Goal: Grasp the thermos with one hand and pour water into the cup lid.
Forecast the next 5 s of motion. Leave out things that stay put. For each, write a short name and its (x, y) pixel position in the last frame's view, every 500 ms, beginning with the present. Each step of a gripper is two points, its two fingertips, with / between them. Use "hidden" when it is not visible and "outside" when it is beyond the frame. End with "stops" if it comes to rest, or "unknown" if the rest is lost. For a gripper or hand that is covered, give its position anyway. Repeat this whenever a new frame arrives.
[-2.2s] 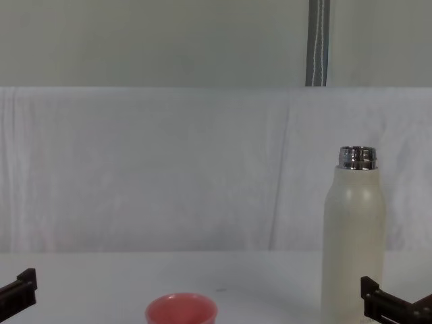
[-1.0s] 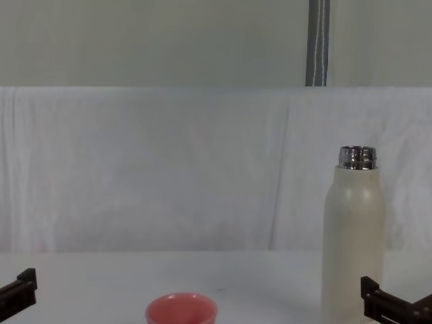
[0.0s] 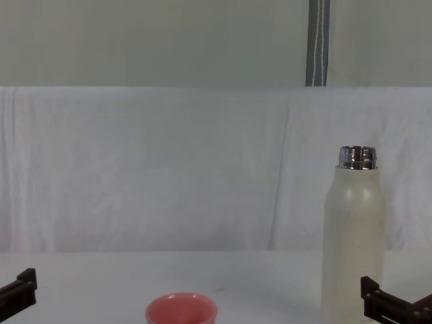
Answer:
robot's right gripper: (363, 277)/outside (363, 277)/outside (365, 279)/outside (356, 276)/(421, 267) (347, 268)/(408, 259) (341, 263)/(400, 254) (334, 256)/(391, 248) (330, 253)/(386, 248) (325, 252)/(380, 248) (323, 260)/(377, 258) (324, 259)/(378, 258)

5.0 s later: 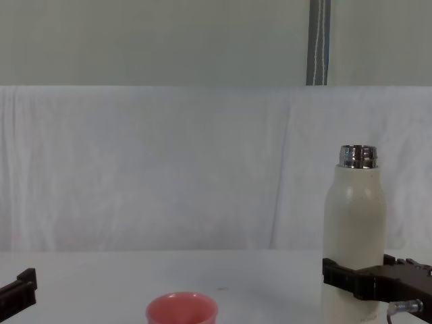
cream thermos bottle: (354, 246) (354, 245) (354, 245) (354, 245) (354, 230) (349, 221) (340, 218) (333, 215) (333, 215) (330, 214) (314, 217)
robot's right gripper: (324, 259)/(378, 258) (325, 259)/(376, 258) (325, 259)/(376, 257) (325, 259)/(376, 257) (325, 245)/(376, 238) (328, 240)/(378, 217) (325, 252)/(371, 214) (325, 256)/(367, 211) (326, 255)/(367, 211) (325, 255)/(367, 210) (316, 252)/(351, 200)

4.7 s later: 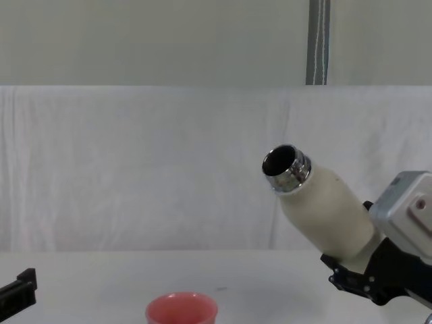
cream thermos bottle: (327, 213) (306, 219) (299, 232) (292, 245) (286, 253) (279, 252) (273, 250) (275, 249) (279, 245) (281, 243) (282, 243)
robot's right gripper: (322, 252)/(363, 206) (310, 254)/(340, 198) (298, 267)/(321, 209) (304, 276)/(323, 218) (297, 280)/(314, 221) (287, 275)/(303, 217) (282, 273)/(295, 216) (285, 270)/(297, 213) (288, 267)/(300, 211) stops

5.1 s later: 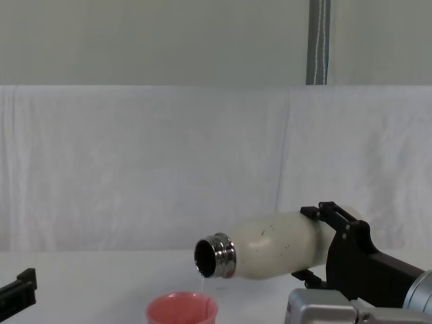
cream thermos bottle: (281, 243) (283, 244) (283, 242) (282, 242) (281, 242) (280, 242) (277, 246) (275, 250) (276, 250) (289, 245) (327, 248)
robot's right gripper: (290, 266)/(302, 210) (292, 266)/(303, 210) (292, 265)/(303, 208) (292, 265)/(302, 208) (290, 264)/(301, 207) (290, 265)/(300, 208) (288, 270)/(299, 213) (285, 275)/(298, 217) (284, 278)/(302, 219) (291, 278)/(315, 218) (333, 285)/(363, 229)

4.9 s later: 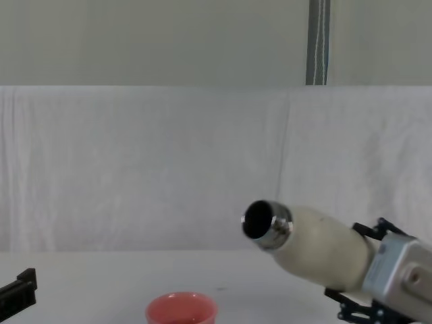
cream thermos bottle: (321, 250) (347, 240) (374, 237) (387, 238) (379, 239) (369, 243) (359, 247) stops
robot's right gripper: (322, 285)/(351, 227) (349, 276)/(386, 226) (362, 272)/(405, 230) (371, 269)/(420, 239) (352, 262)/(402, 242) (337, 265)/(386, 252) (331, 268)/(379, 256) stops

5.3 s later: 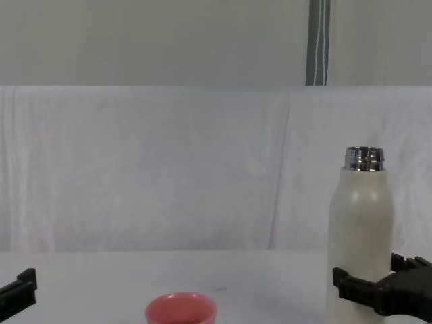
robot's right gripper: (333, 268)/(384, 257) (338, 272)/(390, 263) (353, 284)/(406, 277) (373, 287)/(428, 283) (383, 277)/outside (368, 276)/(427, 268) (346, 279)/(405, 270) (343, 284)/(403, 275) stops

